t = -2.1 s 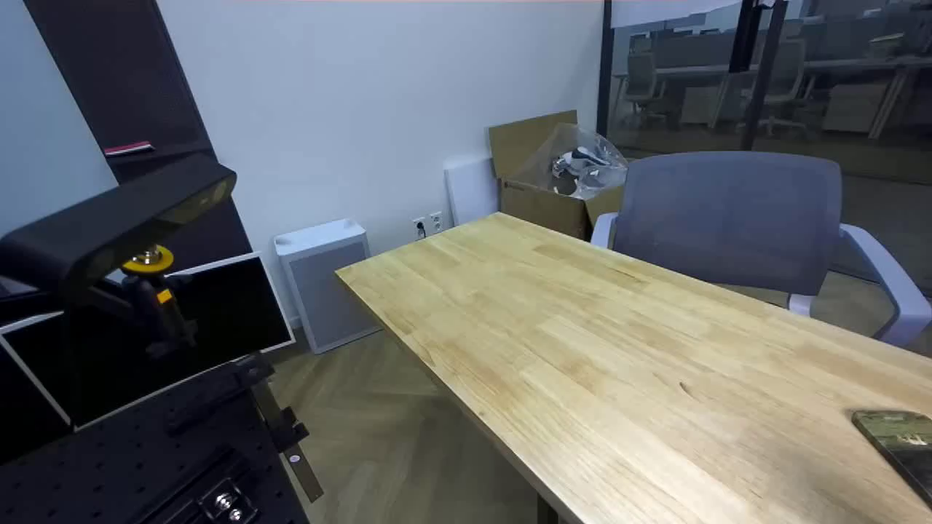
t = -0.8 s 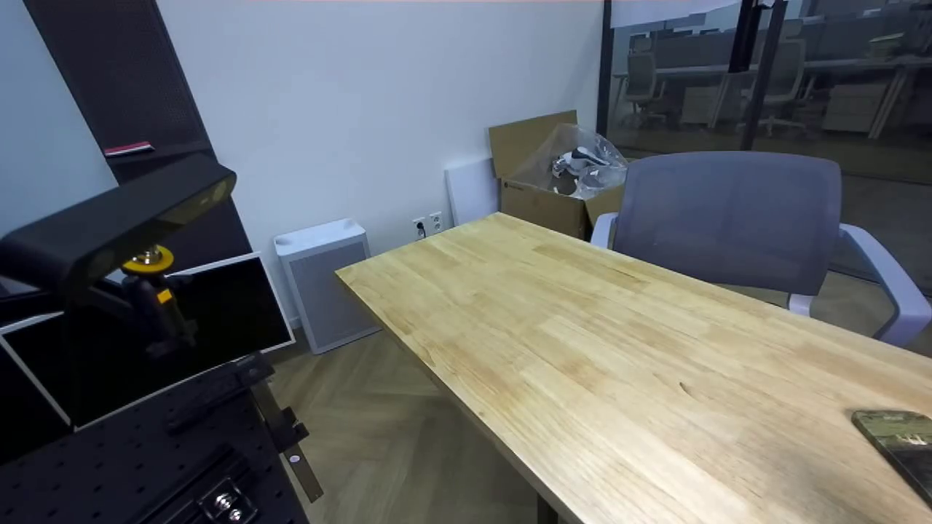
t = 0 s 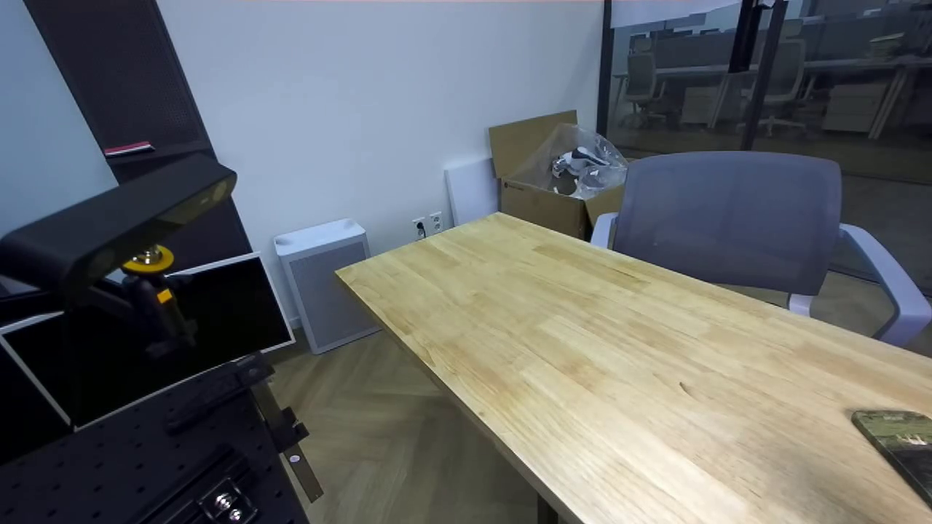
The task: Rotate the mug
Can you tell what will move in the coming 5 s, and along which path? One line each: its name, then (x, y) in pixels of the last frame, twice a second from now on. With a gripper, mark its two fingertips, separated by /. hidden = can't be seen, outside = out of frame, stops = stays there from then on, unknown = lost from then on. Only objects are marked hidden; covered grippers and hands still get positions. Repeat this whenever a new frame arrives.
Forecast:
black robot gripper: outside outside outside outside outside outside outside (925, 424)/(931, 441) (916, 426)/(931, 446) (892, 440)/(931, 467) (889, 465)/(931, 493)

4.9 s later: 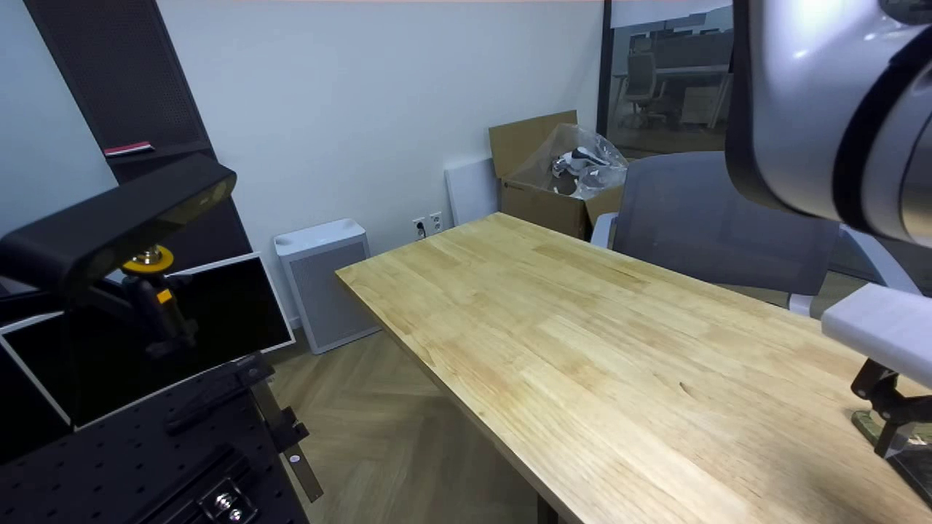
black robot gripper: (884, 454)/(931, 491) (904, 494)/(931, 499) (913, 512)/(931, 499) (918, 517)/(931, 493) (923, 523)/(931, 488) outside outside outside outside (914, 521)/(931, 463) (909, 518)/(931, 462)

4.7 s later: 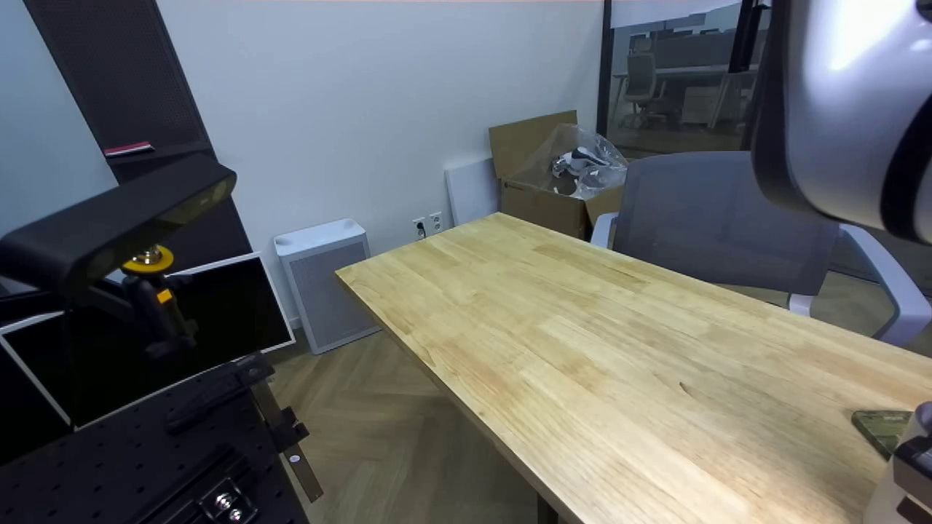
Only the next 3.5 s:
black robot gripper: (914, 521)/(931, 463) (905, 516)/(931, 461) (895, 518)/(931, 465) (882, 491)/(931, 458) (876, 469)/(931, 451) (887, 407)/(931, 398) (904, 329)/(931, 326) (921, 251)/(931, 255)

